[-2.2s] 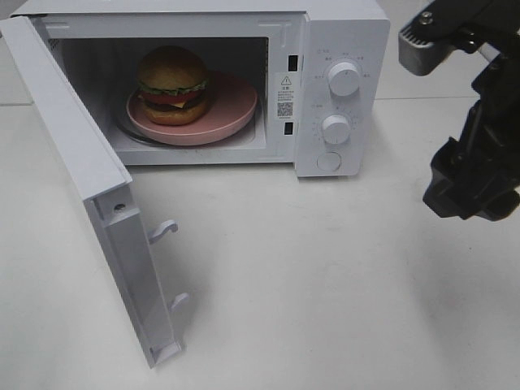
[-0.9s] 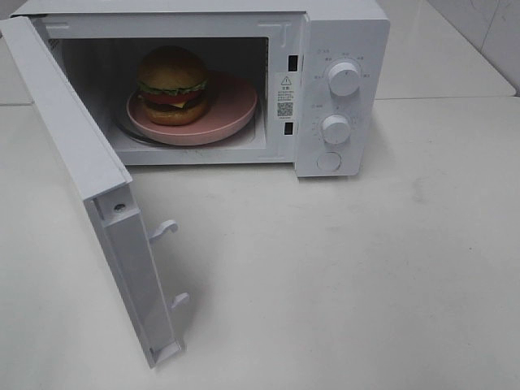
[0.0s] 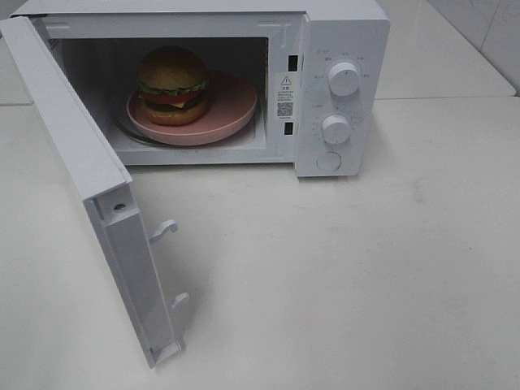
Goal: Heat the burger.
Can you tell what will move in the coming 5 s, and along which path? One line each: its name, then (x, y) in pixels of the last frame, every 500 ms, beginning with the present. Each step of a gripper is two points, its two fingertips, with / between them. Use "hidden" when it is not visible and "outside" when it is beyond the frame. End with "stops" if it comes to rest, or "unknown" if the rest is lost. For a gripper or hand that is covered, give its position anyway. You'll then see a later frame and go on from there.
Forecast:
white microwave door: (91, 176) (91, 176) (91, 176) (91, 176) (91, 176) (91, 176) (91, 176) (91, 176) (98, 173) (126, 157) (157, 128)
left gripper: outside outside outside outside outside outside outside outside outside (88, 134)/(93, 137) (147, 116)/(152, 118)

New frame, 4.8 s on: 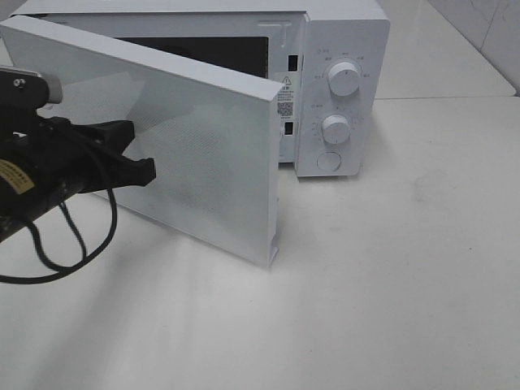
white microwave door: (152, 138) (164, 114) (165, 103) stops
left gripper: (128, 126)/(133, 129) (174, 100)/(180, 102) (221, 83)/(227, 85) (230, 84)/(236, 86) (235, 138)/(242, 139) (241, 222)/(249, 224) (149, 234)/(157, 233) outside outside outside outside

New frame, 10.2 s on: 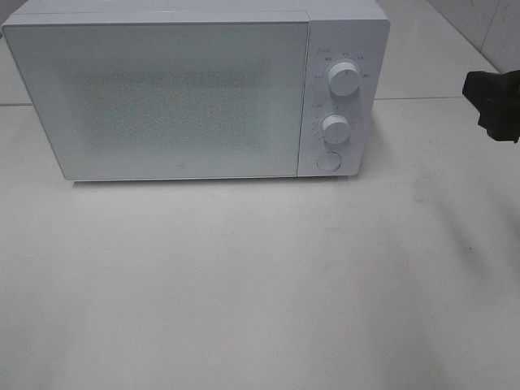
right gripper: (466, 83)/(472, 80) (448, 97)/(475, 103) (430, 111)/(479, 125) (385, 146)/(455, 144) (354, 147)/(419, 145) (323, 147)/(383, 146) (312, 132)/(367, 132) (310, 125)/(362, 125) (307, 128)/(358, 128) (314, 126)/(354, 128) (320, 125)/(350, 128)

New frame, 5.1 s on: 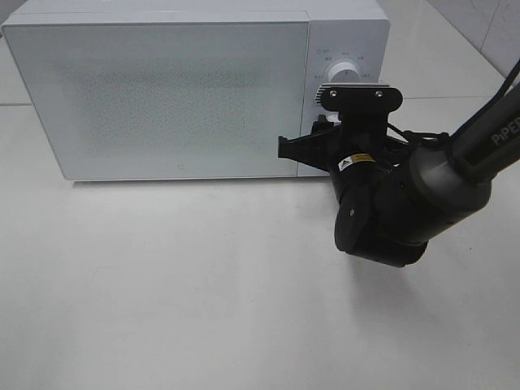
right gripper: (322, 124)/(349, 128) (323, 121)/(348, 132) (326, 118)/(346, 137) (331, 116)/(341, 141) (336, 115)/(336, 142) (341, 116)/(332, 143) (342, 116)/(330, 143) (342, 116)/(330, 145) (353, 115)/(339, 163) (334, 113)/(342, 176) (305, 150)/(340, 193)

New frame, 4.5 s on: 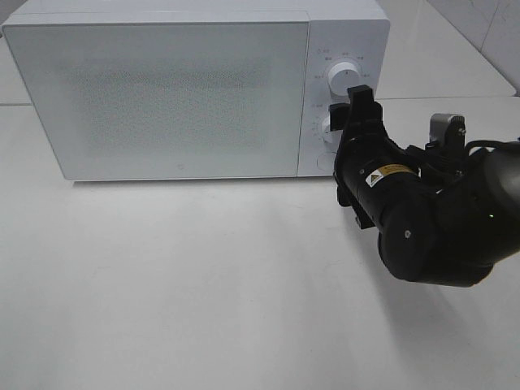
right gripper: (334, 113)/(342, 176) (305, 150)/(340, 193) (329, 236)/(332, 195) (347, 263)/(362, 220) (423, 270)/(431, 252) outside outside outside outside outside outside

